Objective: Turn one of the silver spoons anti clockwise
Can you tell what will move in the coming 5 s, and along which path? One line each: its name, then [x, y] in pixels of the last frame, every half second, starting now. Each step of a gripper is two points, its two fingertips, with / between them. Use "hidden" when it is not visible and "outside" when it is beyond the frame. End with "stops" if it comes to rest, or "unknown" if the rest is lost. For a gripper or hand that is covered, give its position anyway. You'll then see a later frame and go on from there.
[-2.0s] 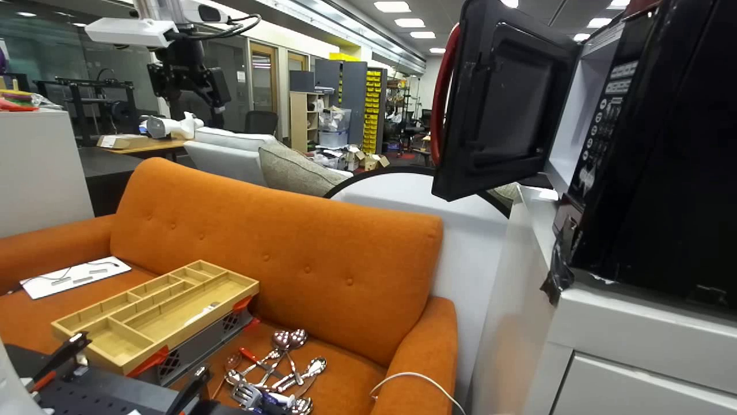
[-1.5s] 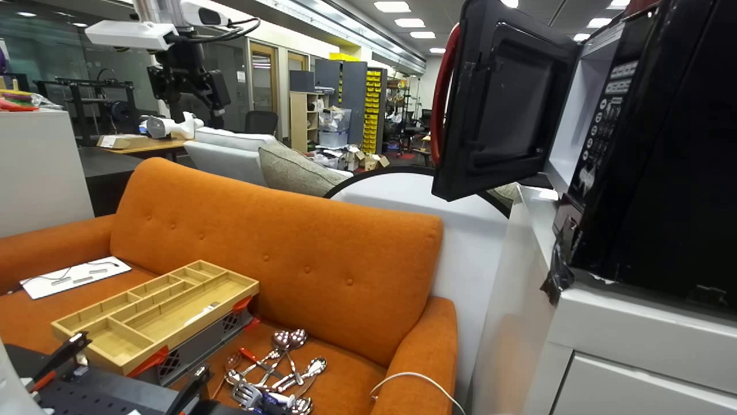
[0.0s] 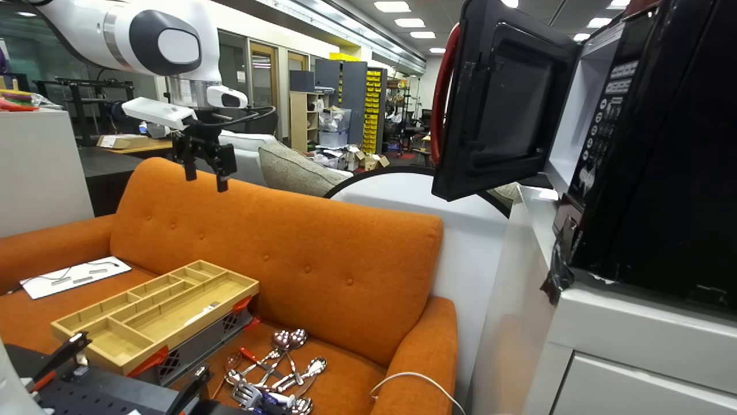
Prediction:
gripper: [224, 190]/[194, 180] [223, 198]/[194, 187] [222, 248]/[198, 234] [225, 260]/[203, 246] [223, 264]/[203, 249] [235, 289]/[222, 271] [247, 307]/[239, 288] [247, 306]/[239, 288] [254, 321]/[254, 302] [262, 337]/[273, 319] [264, 336]/[275, 319]

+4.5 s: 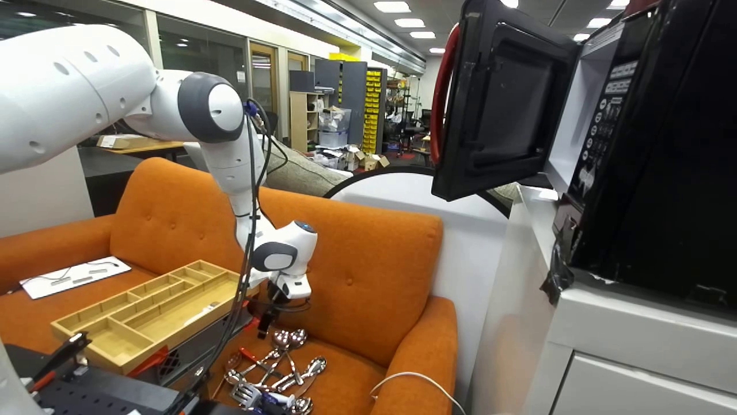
gripper: [263, 337]/[273, 319] [264, 336]/[275, 319] [269, 352]/[287, 337] [279, 360]/[301, 348] [281, 358]/[305, 347] [282, 360]/[306, 349] [278, 366]/[303, 354] [280, 365]/[305, 354] [278, 362]/[304, 351] [285, 364]/[299, 358] [287, 366]/[290, 364]

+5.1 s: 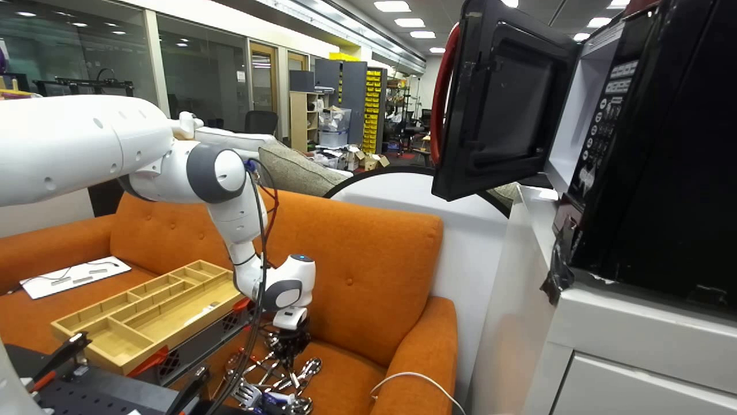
silver spoon: [283, 360] [287, 352] [291, 344] [289, 344] [287, 344] [280, 342] [272, 341] [267, 344] [261, 356] stops
gripper: [287, 366]/[290, 365] [292, 363]/[296, 361] [291, 351]/[294, 350] [293, 351]/[296, 349] [292, 351]/[294, 349] [294, 346]/[296, 344] [283, 345]/[284, 342] [280, 347]/[280, 344] [272, 354]/[272, 352] [268, 352]/[267, 350] [267, 354]/[265, 347]

